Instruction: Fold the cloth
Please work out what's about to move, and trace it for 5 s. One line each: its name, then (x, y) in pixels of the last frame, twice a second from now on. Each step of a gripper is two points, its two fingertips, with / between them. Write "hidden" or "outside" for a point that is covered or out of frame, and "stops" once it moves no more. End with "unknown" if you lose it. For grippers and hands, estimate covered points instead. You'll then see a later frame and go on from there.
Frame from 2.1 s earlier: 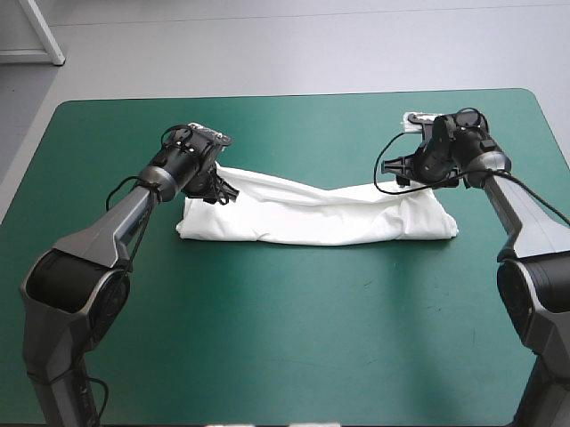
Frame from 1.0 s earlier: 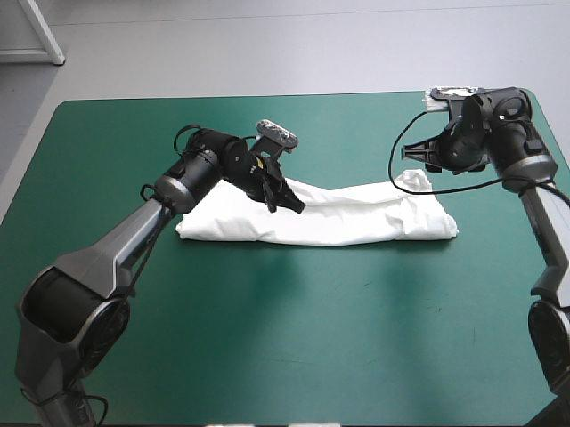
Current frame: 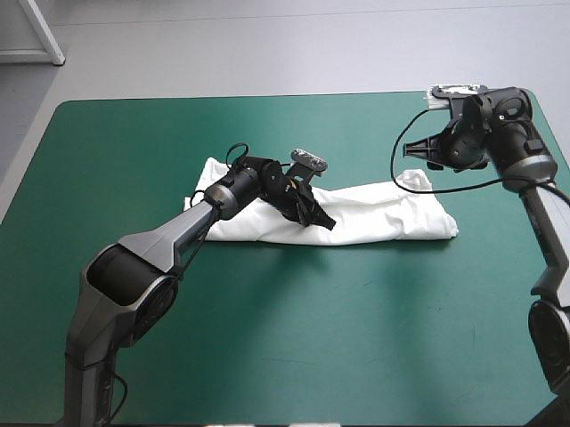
white cloth: (315, 211) (315, 211) (315, 211) (311, 210) (306, 206) (293, 200) (282, 198) (277, 196) (271, 198) (263, 201) (255, 205)
left gripper: (326, 224)/(330, 222) (326, 224)/(330, 222) (326, 224)/(330, 222) (326, 224)/(330, 222) (326, 224)/(330, 222) (326, 224)/(331, 222) (318, 219)/(323, 217) (300, 208)/(305, 206) (257, 226)/(261, 226) (202, 257)/(207, 258) (147, 288)/(152, 291)
right gripper: (434, 167)/(475, 166) (462, 173)/(488, 189) (433, 222)/(459, 235) (410, 212)/(421, 219) (406, 199)/(409, 203) (384, 169)/(387, 173) (359, 155)/(362, 159) (350, 147)/(353, 152) (320, 156)/(322, 160) (280, 171)/(282, 175) (240, 186)/(243, 191)

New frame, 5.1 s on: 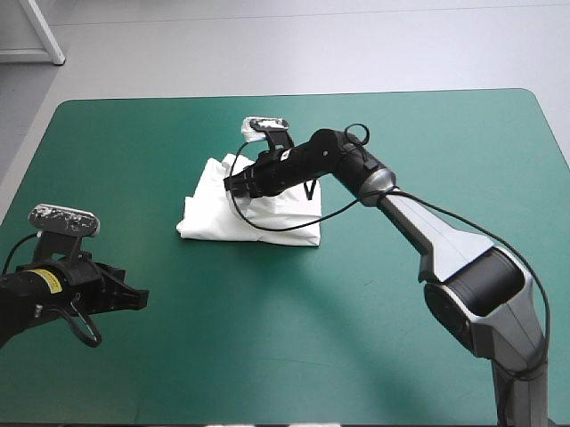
white cloth: (254, 206) (251, 208) (248, 209) (248, 208) (248, 208) (248, 208) (262, 208) (295, 209) (328, 210) (384, 213) (465, 220)
right gripper: (232, 189)/(234, 194) (218, 209)/(222, 213) (207, 210)/(216, 212) (246, 200)/(262, 199) (285, 209)/(305, 208) (300, 218)/(318, 217) (311, 223)/(323, 222) (346, 221)/(355, 221) (381, 219)/(387, 219) (441, 224)/(445, 225) (525, 235)/(530, 236)

